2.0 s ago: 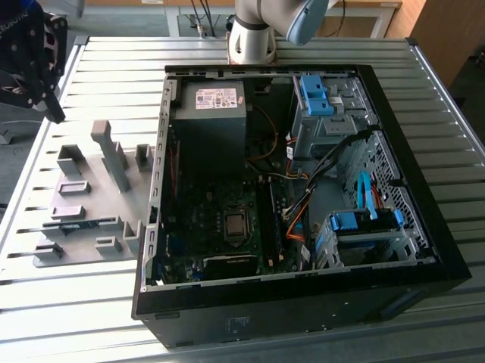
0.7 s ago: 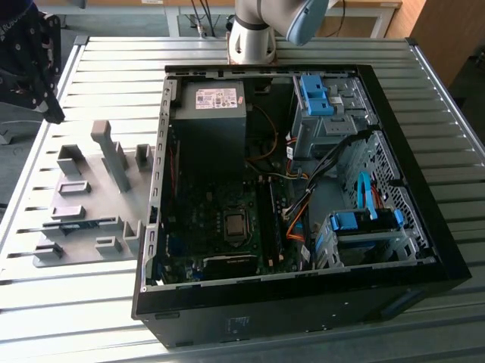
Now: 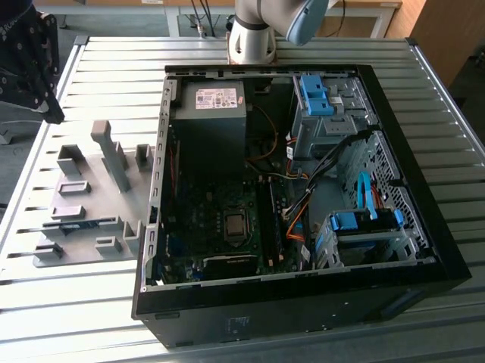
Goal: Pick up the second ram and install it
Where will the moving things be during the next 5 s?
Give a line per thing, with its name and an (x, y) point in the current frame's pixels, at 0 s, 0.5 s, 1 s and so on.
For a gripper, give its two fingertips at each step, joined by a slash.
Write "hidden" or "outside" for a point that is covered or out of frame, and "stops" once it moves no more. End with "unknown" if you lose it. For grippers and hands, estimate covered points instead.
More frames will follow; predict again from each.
black two-finger robot gripper: (56, 123)/(60, 119) (56, 123)/(60, 119) (54, 124)/(58, 120) (49, 127)/(54, 123) (45, 130)/(50, 125) (41, 133)/(46, 128) (40, 136)/(45, 131) (42, 140)/(47, 133) (43, 144)/(49, 135) (45, 147)/(51, 137) (47, 151)/(53, 140)

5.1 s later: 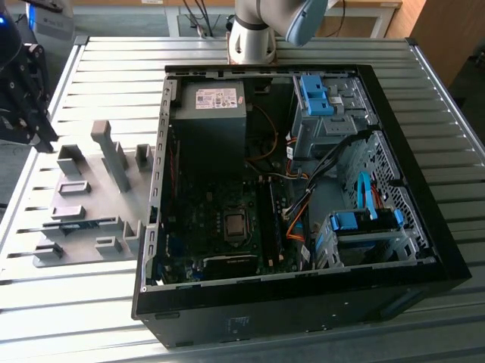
black two-finger robot gripper: (47, 151)/(54, 140) (46, 156)/(56, 139) (47, 159)/(57, 140) (48, 161)/(58, 141) (48, 162)/(58, 141) (48, 165)/(58, 145) (48, 170)/(57, 149) (48, 176)/(56, 156) (49, 182)/(58, 162) stops

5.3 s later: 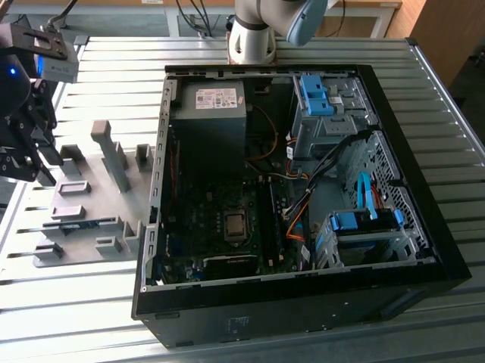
black two-finger robot gripper: (51, 185)/(58, 164) (51, 186)/(59, 165) (51, 189)/(60, 168) (52, 194)/(61, 173) (54, 197)/(62, 177) (55, 199)/(62, 178) (55, 199)/(62, 178) (55, 200)/(63, 179) (56, 201)/(64, 181) (57, 203)/(65, 183) (58, 205)/(66, 185)

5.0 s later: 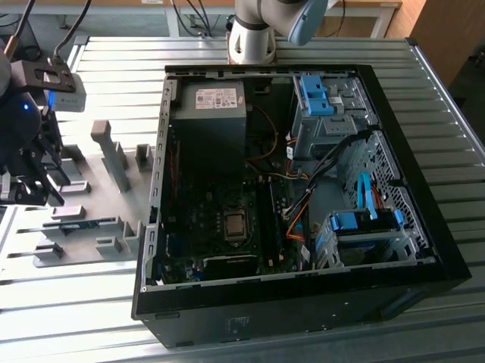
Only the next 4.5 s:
black two-finger robot gripper: (58, 205)/(66, 185) (60, 207)/(68, 187) (61, 209)/(69, 189) (63, 211)/(70, 191) (64, 212)/(71, 193) (64, 213)/(71, 194) stops

